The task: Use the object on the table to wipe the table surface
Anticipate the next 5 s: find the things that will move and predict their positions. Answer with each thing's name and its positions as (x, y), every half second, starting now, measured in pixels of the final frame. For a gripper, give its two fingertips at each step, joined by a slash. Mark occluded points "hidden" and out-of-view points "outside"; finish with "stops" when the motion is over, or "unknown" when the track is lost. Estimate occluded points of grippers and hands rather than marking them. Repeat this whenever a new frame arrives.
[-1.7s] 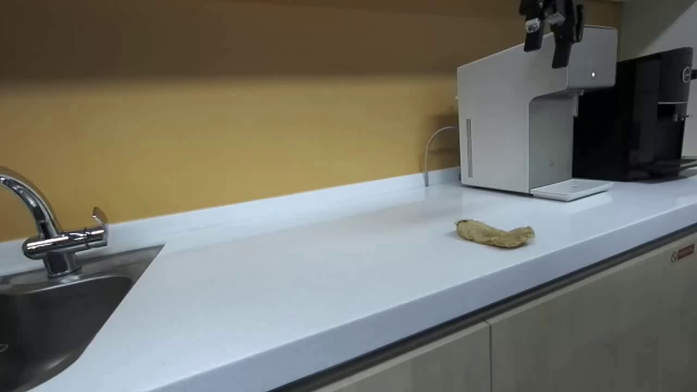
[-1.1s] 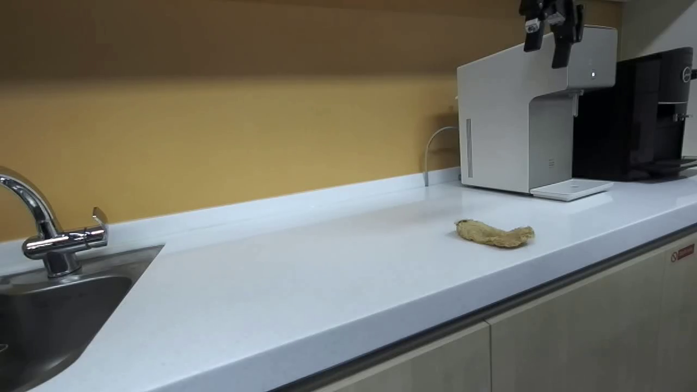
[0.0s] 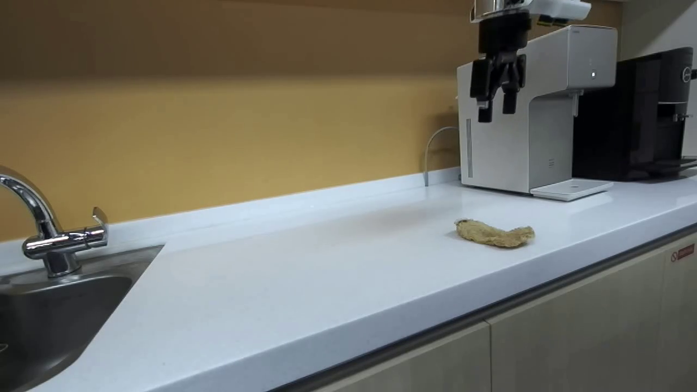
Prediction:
tan cloth: (494, 234) (494, 234) (494, 234) (494, 234) (494, 234) (491, 234) (482, 235) (453, 231) (424, 226) (431, 231) (483, 245)
gripper: (507, 114)/(486, 121) (514, 147)/(491, 158) (507, 165)/(482, 172) (502, 178)/(482, 189) (489, 201)/(470, 215) (479, 221)/(467, 230) (472, 228)/(469, 229) (446, 225)/(445, 225) (408, 224)/(407, 224) (412, 229)/(411, 230) (465, 244)/(465, 244)

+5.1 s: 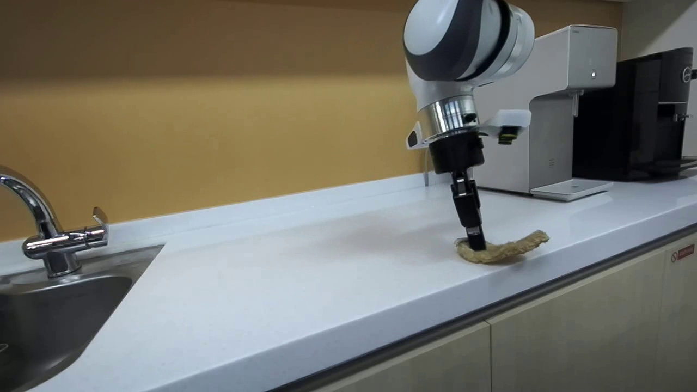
tan cloth: (500, 249) (481, 236) (463, 222) (476, 222) (498, 225) (540, 229) (530, 218) (514, 215) (498, 212) (498, 210) (528, 214)
gripper: (478, 247)/(478, 247) (475, 237)/(475, 237) (450, 220)/(450, 221) (443, 216)/(442, 216) (481, 223)/(480, 224) (527, 230)/(526, 231) (512, 212)/(512, 213) (481, 207)/(480, 208) (470, 207)/(469, 207) (484, 207)/(484, 208) (512, 211)/(511, 212)

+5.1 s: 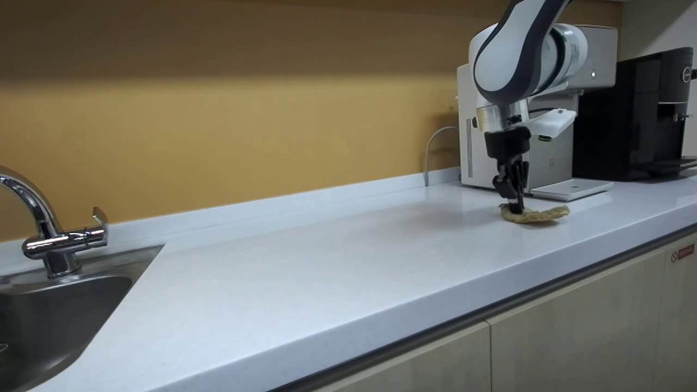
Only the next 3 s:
tan cloth: (533, 215) (570, 224) (544, 233) (501, 240) (471, 241) (460, 232) (454, 228)
gripper: (517, 212)/(517, 213) (553, 221)/(552, 221) (523, 231)/(522, 231) (473, 244)/(473, 245) (447, 235)/(446, 236) (441, 225)/(438, 229) (441, 199)/(432, 208)

